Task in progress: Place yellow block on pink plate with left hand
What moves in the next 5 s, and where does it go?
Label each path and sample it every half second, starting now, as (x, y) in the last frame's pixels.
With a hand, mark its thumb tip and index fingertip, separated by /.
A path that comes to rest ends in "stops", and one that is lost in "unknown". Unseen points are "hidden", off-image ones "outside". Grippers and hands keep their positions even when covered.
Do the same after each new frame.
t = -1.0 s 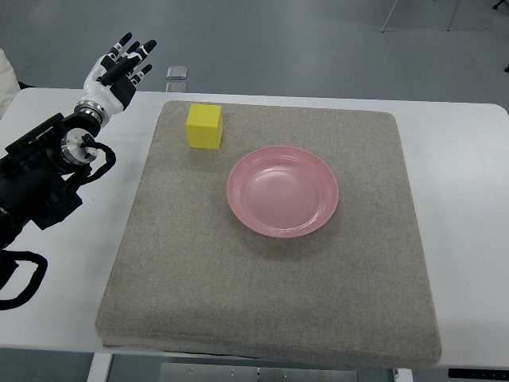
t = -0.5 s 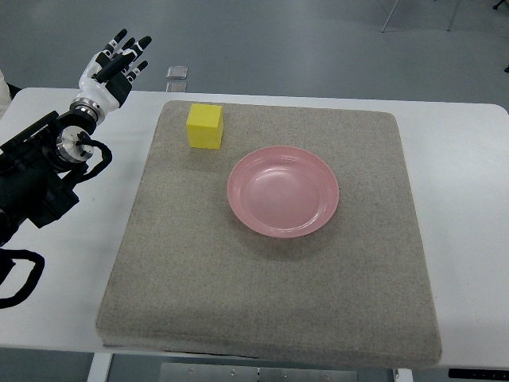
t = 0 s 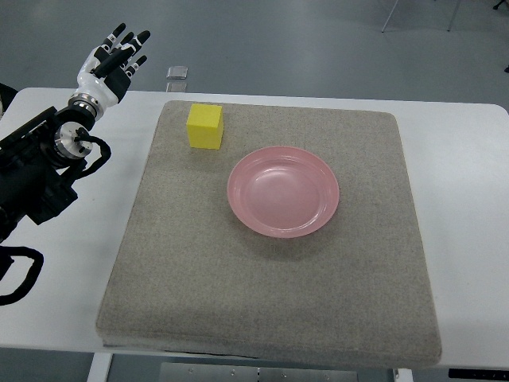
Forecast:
yellow block: (204, 126) (204, 126) (204, 126) (204, 126) (204, 126) (204, 126) (204, 126) (226, 124) (251, 123) (271, 145) (281, 168)
black and white robot hand: (148, 33)/(123, 25) (144, 9)/(118, 0) (170, 33)/(158, 0) (187, 85)/(197, 35) (194, 118)/(214, 68) (197, 128)/(217, 85) (200, 139)/(221, 102) (223, 136)/(244, 103) (249, 131)/(270, 101) (267, 152)/(293, 124) (276, 177)/(305, 149)

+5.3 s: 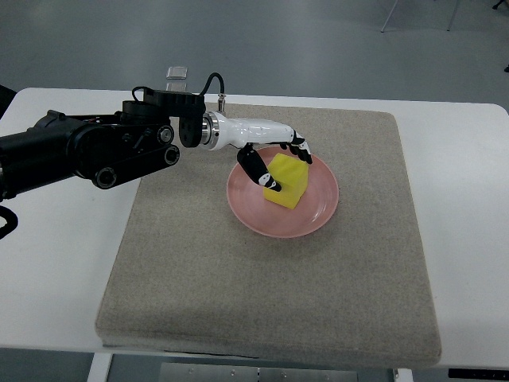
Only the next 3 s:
black and white robot hand: (280, 189)/(311, 162) (253, 163)/(281, 127) (227, 137)/(252, 92) (199, 110)/(212, 58) (176, 85)/(159, 34) (161, 53)/(130, 30) (166, 41)/(143, 29)

